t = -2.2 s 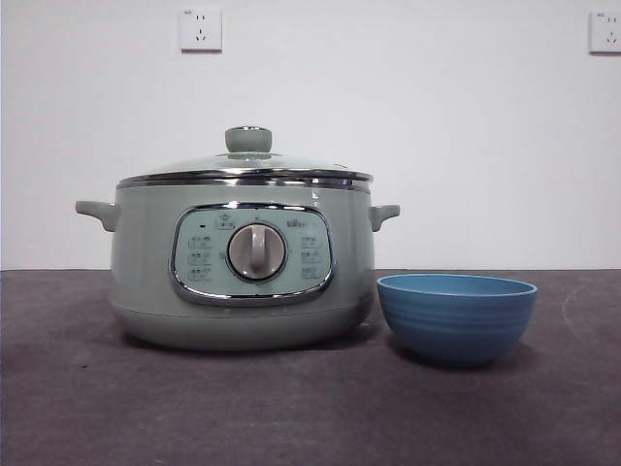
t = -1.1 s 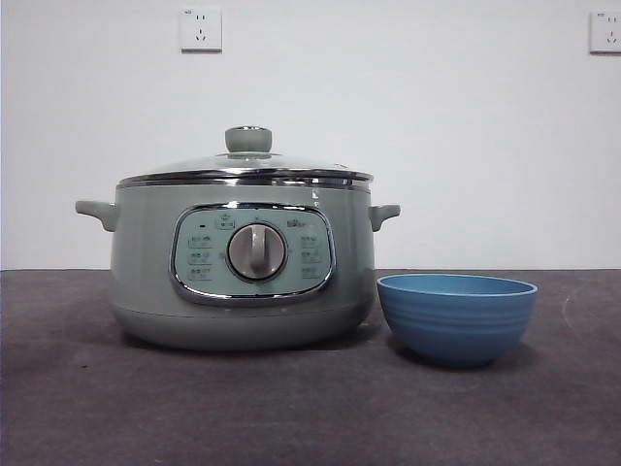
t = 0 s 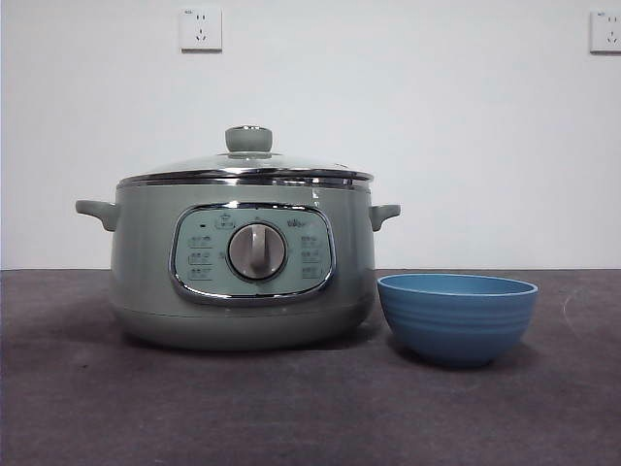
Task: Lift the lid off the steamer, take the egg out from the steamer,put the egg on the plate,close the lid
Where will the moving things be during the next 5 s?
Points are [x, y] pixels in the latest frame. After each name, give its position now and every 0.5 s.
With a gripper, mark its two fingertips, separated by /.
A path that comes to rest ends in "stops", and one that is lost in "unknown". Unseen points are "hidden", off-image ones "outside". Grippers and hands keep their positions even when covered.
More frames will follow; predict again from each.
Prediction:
glass lid with green knob: [246, 163] [246, 163] [246, 163] [246, 163] [246, 163] [246, 163] [206, 73] [175, 2] hidden hidden hidden
left gripper: outside [126, 63]/[183, 13] [196, 103]/[254, 76] [219, 148]/[279, 132] [229, 152]/[292, 146] [234, 152]/[278, 148] outside outside outside outside outside
right gripper: outside outside outside outside outside outside outside [468, 0]/[526, 33] [292, 23]/[365, 89] [208, 122]/[286, 167] [199, 230]/[273, 244]

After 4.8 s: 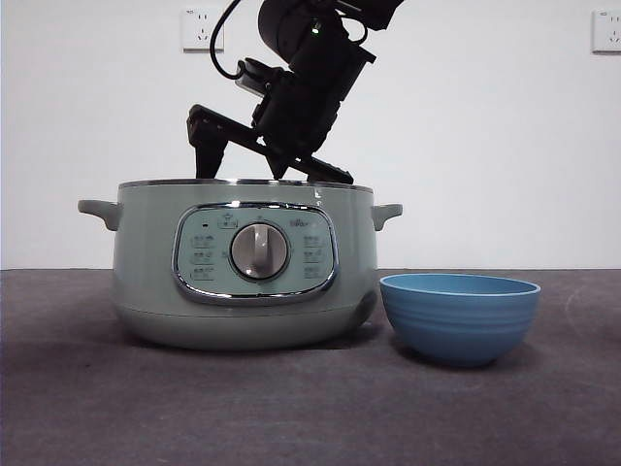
brown egg: hidden hidden hidden hidden hidden [309, 102] [427, 61] [461, 218] [450, 293] [444, 316] hidden
right gripper: [198, 219]/[277, 235] [202, 248]/[266, 258] [208, 255]/[262, 268] [210, 257]/[259, 270] [213, 235]/[261, 249] [274, 106]/[326, 122] [387, 67]/[443, 80] [419, 228]/[479, 234] [410, 307]/[469, 313] [406, 327]/[462, 335] [386, 154]/[450, 172]

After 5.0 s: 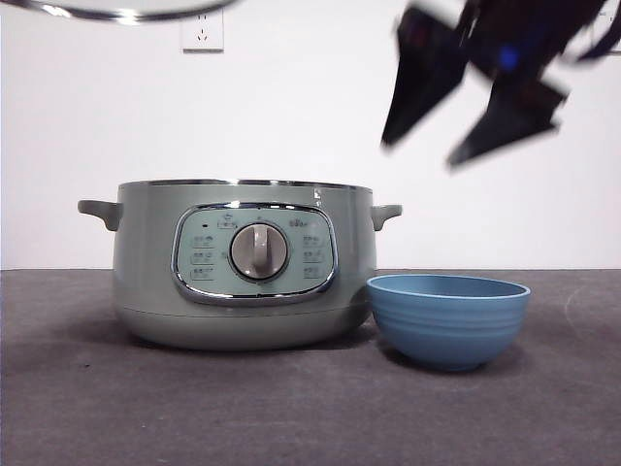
glass lid with green knob: [115, 1] [206, 82] [236, 146] [249, 164] stops
left gripper: outside [191, 47]/[239, 49] [226, 124]/[268, 124] [241, 151]/[280, 149] [240, 151]/[280, 149] [234, 151]/[275, 149] [232, 151]/[274, 149] [225, 136]/[275, 130] [208, 69]/[275, 46] outside outside

